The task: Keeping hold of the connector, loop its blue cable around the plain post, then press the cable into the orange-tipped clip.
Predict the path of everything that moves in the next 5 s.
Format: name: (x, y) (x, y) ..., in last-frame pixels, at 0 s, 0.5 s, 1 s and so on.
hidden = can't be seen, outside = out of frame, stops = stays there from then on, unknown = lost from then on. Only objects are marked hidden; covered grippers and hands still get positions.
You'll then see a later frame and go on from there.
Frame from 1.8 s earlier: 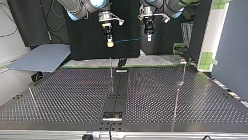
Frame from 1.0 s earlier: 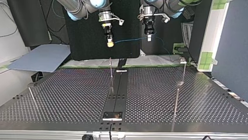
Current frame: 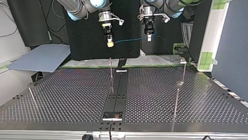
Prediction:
yellow connector: (110, 44) (110, 44) (110, 44) (110, 44) (110, 44) (110, 44) (109, 44) (108, 41) (109, 42) (110, 53) (110, 63)
blue cable: (153, 39) (153, 40) (153, 39) (153, 40) (153, 39) (154, 38) (153, 38) (152, 38) (153, 39) (153, 47) (155, 54)
robot's left gripper: (149, 40) (149, 40) (149, 40) (149, 40) (149, 40) (150, 37) (151, 36) (151, 36) (149, 40) (152, 49) (156, 59)
robot's right gripper: (111, 44) (111, 44) (111, 44) (111, 44) (111, 44) (111, 44) (110, 44) (108, 40) (109, 41) (112, 53) (109, 64)

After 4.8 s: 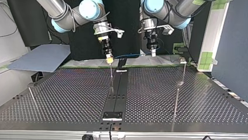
yellow connector: (110, 60) (109, 68) (109, 75) (111, 84) (114, 92) (115, 95) (117, 94) (118, 92) (122, 86) (125, 78) (126, 71)
blue cable: (153, 52) (158, 58) (163, 64) (168, 73) (170, 81) (172, 84) (176, 86) (173, 84) (171, 83) (169, 81) (167, 80)
robot's left gripper: (154, 56) (160, 62) (173, 70) (189, 82) (194, 101) (199, 108) (210, 113) (195, 109) (189, 106) (186, 101) (181, 96)
robot's right gripper: (110, 60) (109, 69) (110, 74) (110, 84) (114, 91) (116, 93) (117, 92) (118, 91) (122, 84) (126, 75) (126, 70)

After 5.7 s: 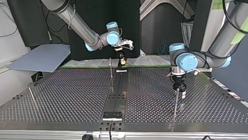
yellow connector: (123, 62) (119, 56) (112, 44) (108, 42) (104, 41) (101, 41) (97, 45) (94, 49) (91, 52) (93, 48) (95, 46)
blue cable: (166, 79) (165, 80) (162, 79) (161, 79) (160, 79) (159, 79) stops
robot's right gripper: (123, 61) (120, 55) (112, 43) (109, 36) (106, 39) (101, 39) (97, 42) (89, 51) (92, 52) (94, 48) (96, 46)

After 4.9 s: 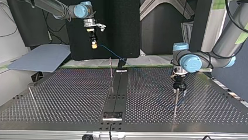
robot's left gripper: (180, 94) (184, 90) (192, 91) (190, 90) (187, 87) (189, 87) (190, 85) (186, 80) (196, 83) (205, 90) (191, 92)

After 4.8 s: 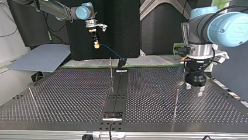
robot's left gripper: (196, 92) (190, 96) (186, 89) (186, 85) (186, 85) (175, 89) (156, 96) (157, 96) (158, 95) (160, 93) (159, 89)

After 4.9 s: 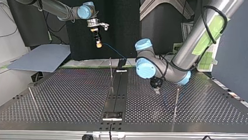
robot's left gripper: (159, 90) (160, 87) (159, 86) (156, 82) (148, 76) (140, 70) (131, 65) (126, 60) (120, 61) (117, 59) (117, 59)

